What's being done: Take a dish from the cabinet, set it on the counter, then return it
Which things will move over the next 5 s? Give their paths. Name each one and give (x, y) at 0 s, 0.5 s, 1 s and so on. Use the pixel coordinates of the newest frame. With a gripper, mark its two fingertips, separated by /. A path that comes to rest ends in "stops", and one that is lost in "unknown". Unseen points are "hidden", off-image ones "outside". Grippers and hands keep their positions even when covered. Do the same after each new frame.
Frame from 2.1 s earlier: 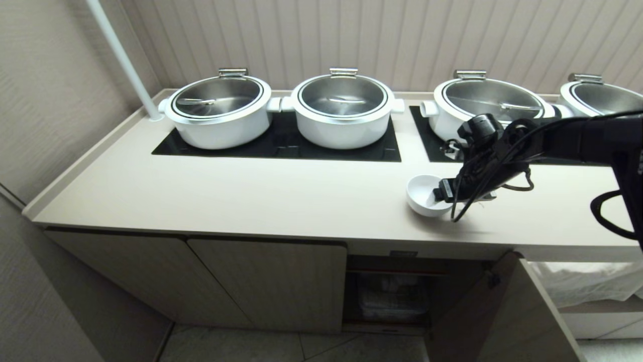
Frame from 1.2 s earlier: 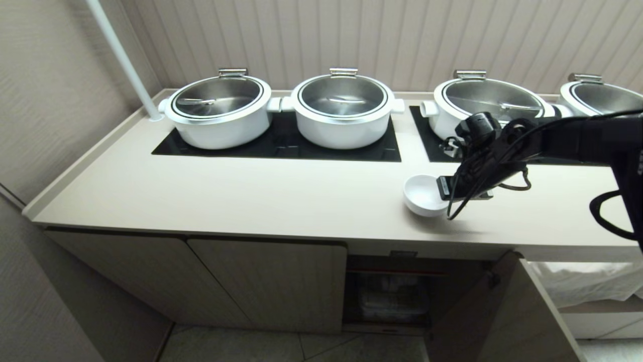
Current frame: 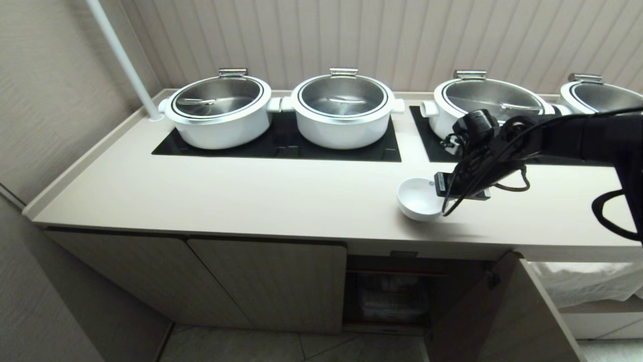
small white bowl: (421, 200) (427, 198) (432, 196) (445, 204) (462, 215) (480, 228) (500, 259) (520, 295) (541, 331) (535, 338) (530, 343)
robot's right gripper: (440, 199)/(443, 199) (444, 196)/(447, 196) (452, 198)/(455, 198) (465, 205)/(468, 205) (484, 215)/(487, 215) (503, 230)/(507, 231) (523, 246)/(527, 247) (548, 286)/(552, 286) (562, 323)/(565, 323) (551, 334)/(554, 333) (548, 334)/(552, 334)

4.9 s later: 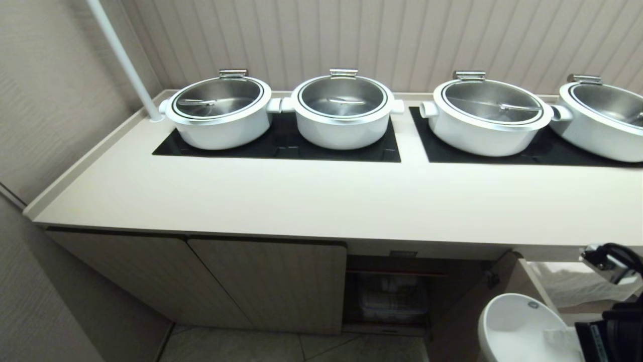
small white bowl: (530, 343) (528, 342) (528, 342) (526, 341) (522, 336) (516, 333) stops
robot's right gripper: (549, 335)/(553, 334) (548, 333)/(551, 333) (548, 334)/(551, 333) (545, 331)/(548, 330) (540, 327)/(544, 326) (534, 324)/(538, 323) stops

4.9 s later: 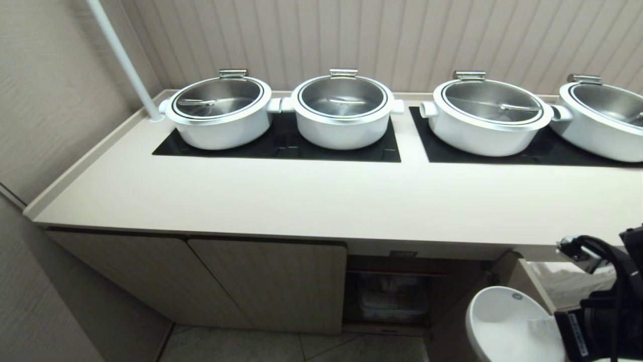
small white bowl: (513, 333) (513, 333) (513, 333) (512, 330) (511, 327) (509, 317) (509, 307) (511, 298) (509, 295) (506, 295) (504, 296)
robot's right gripper: (533, 324)/(537, 323) (533, 324)/(537, 323) (534, 324)/(537, 324) (533, 323)/(536, 322) (530, 318)/(533, 317) (528, 309)/(532, 308) (527, 297)/(530, 297) (532, 289)/(535, 289) (530, 290)/(534, 290) (526, 291)/(530, 291) (524, 291)/(527, 291)

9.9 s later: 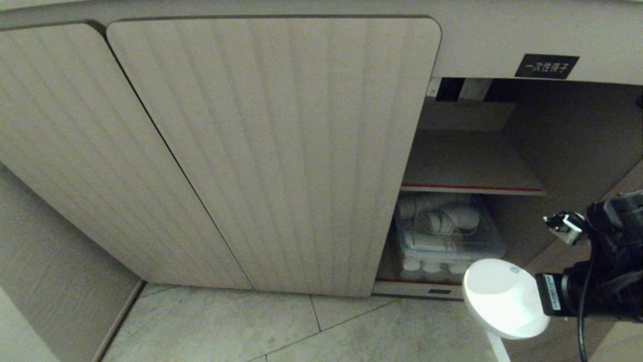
small white bowl: (505, 299) (504, 298) (499, 290) (490, 271) (480, 251) (462, 228) (455, 217) (457, 209) (459, 202) (461, 198) (463, 192)
robot's right gripper: (528, 297)/(532, 297) (526, 296)/(529, 296) (526, 296)/(529, 297) (522, 285)/(525, 285) (502, 254)/(505, 255) (485, 237)/(488, 238) (476, 227)/(480, 229) (474, 218)/(477, 219) (481, 212)/(484, 214) (482, 208)/(485, 210) (486, 203)/(489, 204)

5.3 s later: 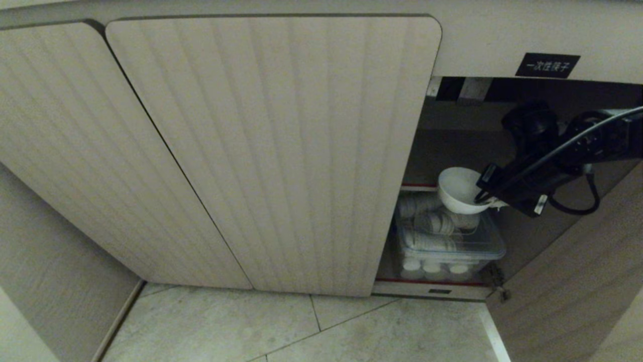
small white bowl: (465, 190) (464, 183) (464, 177) (464, 170) (463, 166) (461, 161) (460, 158) stops
robot's right gripper: (486, 201)/(489, 203) (484, 196)/(487, 197) (486, 190)/(489, 191) (484, 183)/(487, 184) (482, 176)/(484, 177) (479, 173)/(481, 175) (477, 170)/(479, 171) (476, 172)/(478, 173) (475, 171)/(478, 172) (475, 168)/(476, 170) (470, 166)/(480, 175)

